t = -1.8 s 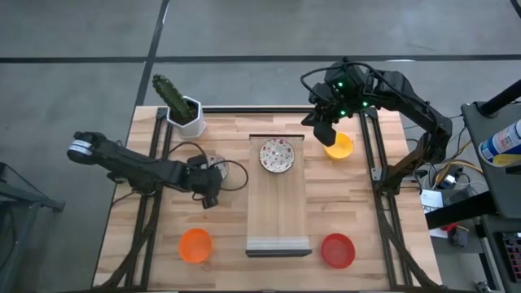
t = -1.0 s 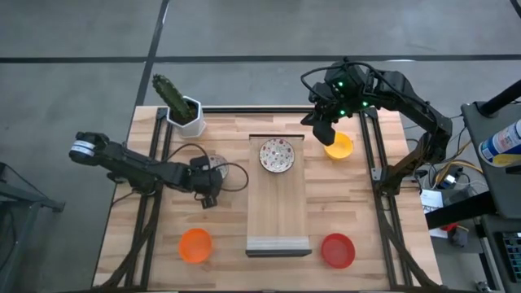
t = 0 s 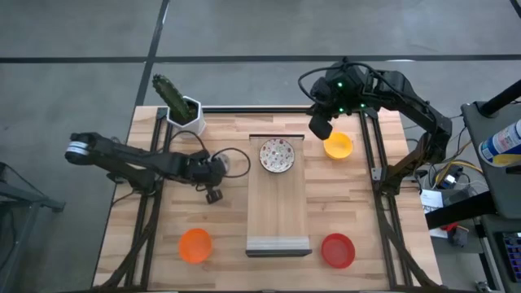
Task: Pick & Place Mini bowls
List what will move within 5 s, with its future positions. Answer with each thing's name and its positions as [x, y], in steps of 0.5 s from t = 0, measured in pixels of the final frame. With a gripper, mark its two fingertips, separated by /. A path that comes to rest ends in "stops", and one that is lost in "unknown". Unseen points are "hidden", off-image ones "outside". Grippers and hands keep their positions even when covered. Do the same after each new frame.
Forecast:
white floral patterned bowl: [214, 166] [232, 156] [251, 146] [267, 145] [276, 149] [276, 151] stops
left gripper: [207, 175]/[208, 172] [224, 167]/[226, 164] [241, 159]/[243, 155] [258, 158]/[259, 155] [267, 162]/[269, 159] [267, 164]/[268, 160] [266, 165]/[268, 162] stops
right gripper: [305, 112]/[307, 114] [304, 112]/[305, 114] [303, 112]/[304, 114] [307, 114]/[307, 117] [311, 117]/[312, 120] [311, 118]/[312, 120] [312, 119]/[312, 121] stops

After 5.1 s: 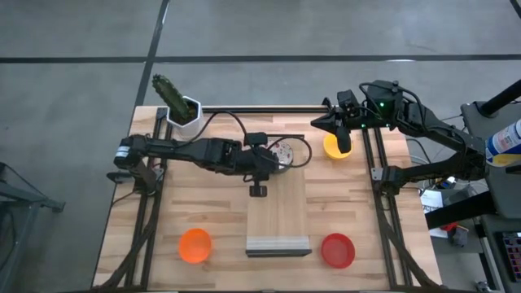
left gripper: [268, 168]/[269, 159] [269, 169]/[270, 159] [270, 166]/[270, 156] [269, 163]/[268, 154] [256, 160]/[256, 151] [240, 161]/[241, 154] [230, 164]/[232, 157] stops
right gripper: [310, 122]/[311, 125] [310, 122]/[311, 125] [316, 132]/[317, 135] [322, 141]/[324, 145] [331, 143]/[333, 151] [331, 145]/[334, 155] [331, 147]/[334, 157] [332, 149]/[334, 159] [334, 152]/[334, 158] [336, 152]/[337, 155] [338, 148]/[339, 151]

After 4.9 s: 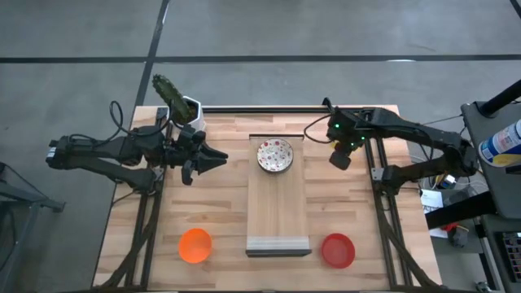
yellow bowl: [344, 138] [329, 154] [297, 199] [283, 206] [278, 209] [280, 207] [279, 209] stops
left gripper: [227, 162]/[229, 155] [227, 163]/[229, 156] [226, 168]/[229, 161] [225, 171]/[228, 166] stops
right gripper: [339, 146]/[340, 149] [331, 164]/[333, 167] [305, 209]/[308, 213] [289, 219]/[292, 222] [285, 222]/[287, 225] [287, 220]/[291, 225] [293, 223]/[299, 228] [299, 225]/[306, 231] [311, 229]/[320, 235] [338, 237]/[347, 241] [340, 240]/[348, 239]

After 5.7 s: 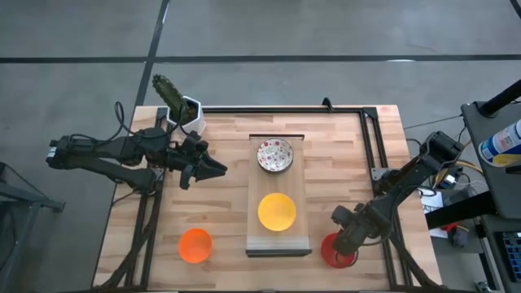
red bowl: [338, 251] [334, 255] [336, 250] [333, 231] [310, 209] [282, 203] [277, 209] stops
left gripper: [225, 173]/[228, 168] [225, 173]/[228, 168] [225, 173]/[228, 168] [225, 173]/[228, 168] [225, 173]/[228, 168] [225, 176]/[227, 170] [224, 177]/[226, 172] [224, 177]/[226, 172] [222, 183]/[224, 177] [209, 200]/[213, 194] [194, 219]/[200, 213]
right gripper: [342, 243]/[350, 236] [340, 246]/[345, 242] [343, 240]/[346, 237] [341, 222]/[344, 218] [319, 200]/[322, 197] [289, 194]/[292, 190] [284, 199]/[287, 195] [283, 202]/[289, 195] [281, 201]/[288, 193] [278, 202]/[285, 193] [275, 203]/[282, 194]

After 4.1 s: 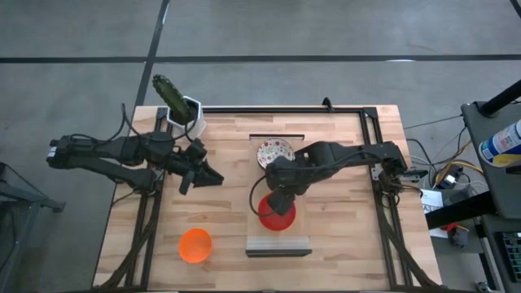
orange bowl: [195, 246] [195, 246] [195, 246] [195, 246] [195, 245] [194, 244] [198, 241] [213, 229] [246, 210] [269, 209] [274, 211]
left gripper: [221, 184]/[224, 178] [206, 203]/[211, 198] [191, 223]/[198, 217] [193, 232]/[199, 224] [194, 235]/[198, 228] [193, 232]/[196, 229] [196, 228]/[198, 224] [208, 218]/[211, 214] [237, 201]/[239, 198] [257, 200]/[260, 197] [263, 203]/[266, 198]
right gripper: [281, 201]/[287, 192] [278, 202]/[284, 193] [274, 203]/[281, 195] [274, 203]/[281, 195] [274, 203]/[281, 195] [274, 203]/[281, 195] [273, 198]/[279, 190] [276, 181]/[279, 173] [284, 170]/[285, 164] [289, 170]/[291, 165] [291, 171]/[293, 166]

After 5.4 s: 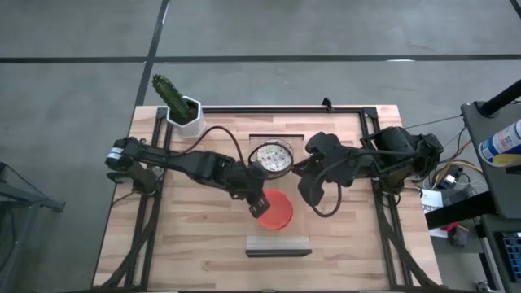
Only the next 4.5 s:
left gripper: [264, 203]/[266, 196] [259, 196]/[261, 188] [254, 189]/[256, 181] [252, 188]/[253, 180] [250, 190]/[251, 181] [250, 190]/[251, 181] [250, 190]/[251, 181] [245, 190]/[247, 182] [239, 189]/[240, 183] [223, 187]/[226, 181]
right gripper: [291, 171]/[293, 166] [287, 184]/[290, 180] [283, 198]/[287, 193] [282, 199]/[285, 195] [281, 197]/[284, 195] [279, 198]/[282, 195] [279, 199]/[282, 197] [275, 193]/[277, 190] [272, 187]/[274, 184] [279, 182]/[281, 183]

